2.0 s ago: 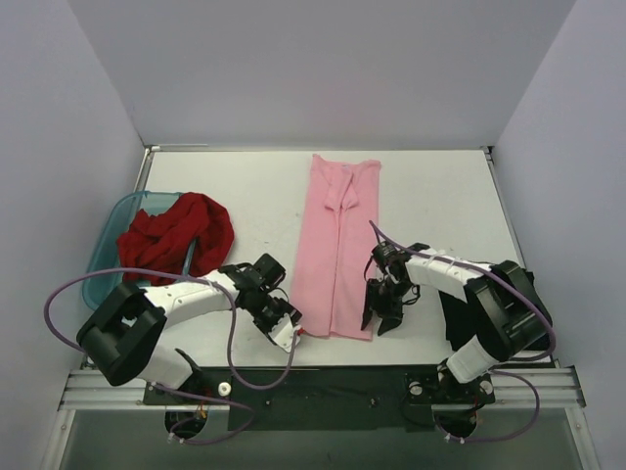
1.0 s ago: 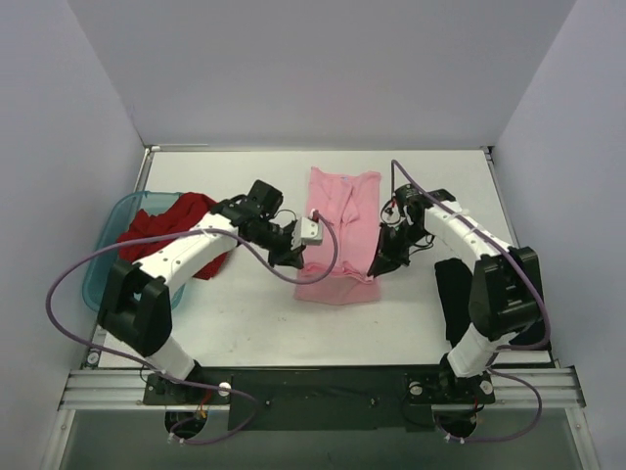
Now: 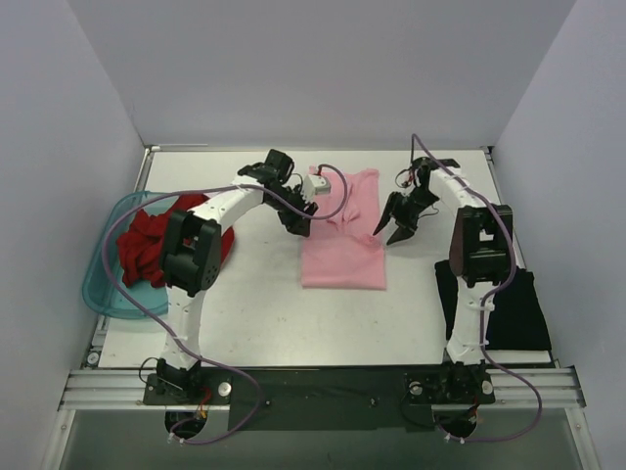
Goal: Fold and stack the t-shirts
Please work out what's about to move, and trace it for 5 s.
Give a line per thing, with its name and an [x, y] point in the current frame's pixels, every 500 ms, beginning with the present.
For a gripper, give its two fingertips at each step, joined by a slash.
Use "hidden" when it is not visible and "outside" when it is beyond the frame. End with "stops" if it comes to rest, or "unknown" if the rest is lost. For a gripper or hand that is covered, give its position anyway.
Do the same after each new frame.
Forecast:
pink t-shirt: [343, 229] [343, 229] [343, 227] [343, 227] [346, 227] [347, 229] [346, 235] [341, 259] [334, 280] [339, 263] [343, 253]
robot's left gripper: [304, 224]/[309, 234] [313, 235]/[314, 238] [307, 236]/[309, 239] [319, 245]/[320, 252] [311, 277]/[310, 286] [318, 274]/[311, 292] [314, 288]/[314, 288] [295, 301]/[295, 301] [287, 273]/[287, 273] [307, 235]/[307, 235] [314, 225]/[314, 225]
robot's right gripper: [375, 235]/[387, 243] [372, 245]/[375, 246] [383, 240]/[385, 241] [374, 255]/[377, 255] [379, 281]/[381, 282] [385, 275]/[401, 282] [384, 288]/[387, 289] [382, 316]/[385, 316] [375, 283]/[377, 284] [379, 244]/[382, 246] [384, 236]/[386, 238]

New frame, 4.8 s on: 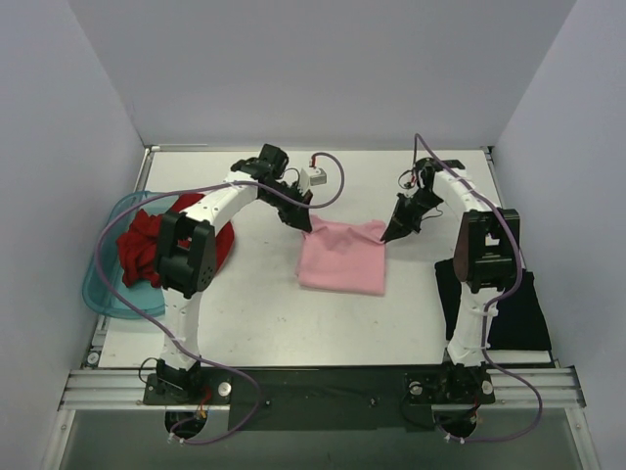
pink t-shirt: [342, 257] [344, 247] [345, 242] [346, 239] [346, 236] [345, 236] [360, 256] [403, 306] [448, 311] [472, 312] [477, 313]
robot's left gripper: [311, 230]/[311, 230] [313, 206]/[321, 213] [307, 199]/[309, 200] [311, 227]/[314, 228] [301, 213]/[312, 215] [302, 248]/[312, 248] [267, 208]/[278, 210] [263, 198]/[274, 200] stops
robot's right gripper: [382, 240]/[385, 241] [382, 220]/[391, 228] [392, 215]/[394, 216] [376, 235]/[378, 237] [380, 225]/[396, 232] [372, 240]/[375, 241] [390, 253]/[392, 254] [429, 293]/[432, 291] [485, 293]/[489, 292] [506, 292]/[509, 290] [521, 287]/[525, 285]

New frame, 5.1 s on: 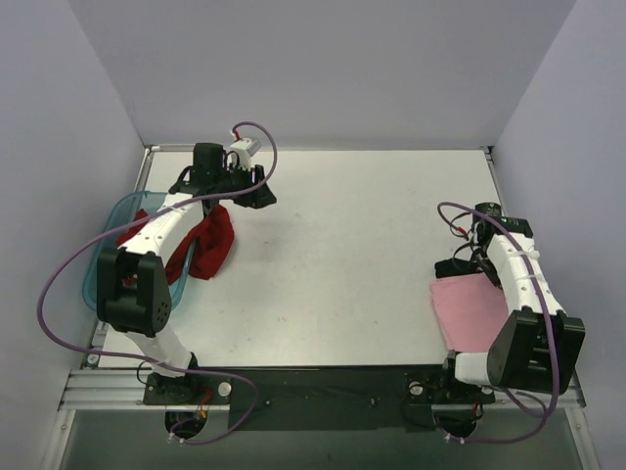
pink t-shirt: [476, 313] [486, 309] [489, 307] [489, 307] [494, 313] [495, 313] [496, 313] [495, 304] stops
robot's left gripper: [265, 195]/[276, 199] [265, 197]/[276, 200] [264, 197]/[275, 200] [252, 196]/[264, 201] [244, 200]/[257, 206] [244, 200]/[257, 207] [246, 202]/[258, 209] [246, 202]/[259, 209] [245, 206]/[258, 212] [220, 219]/[236, 229] [189, 261]/[216, 257]
robot's right gripper: [518, 291]/[521, 289] [530, 293]/[533, 292] [530, 305]/[559, 304] [491, 259]/[520, 259] [431, 286]/[451, 277] [433, 287]/[449, 278] [443, 280]/[446, 278] [458, 257]/[461, 256] [434, 261]/[457, 254] [396, 229]/[426, 225] [393, 237]/[420, 234]

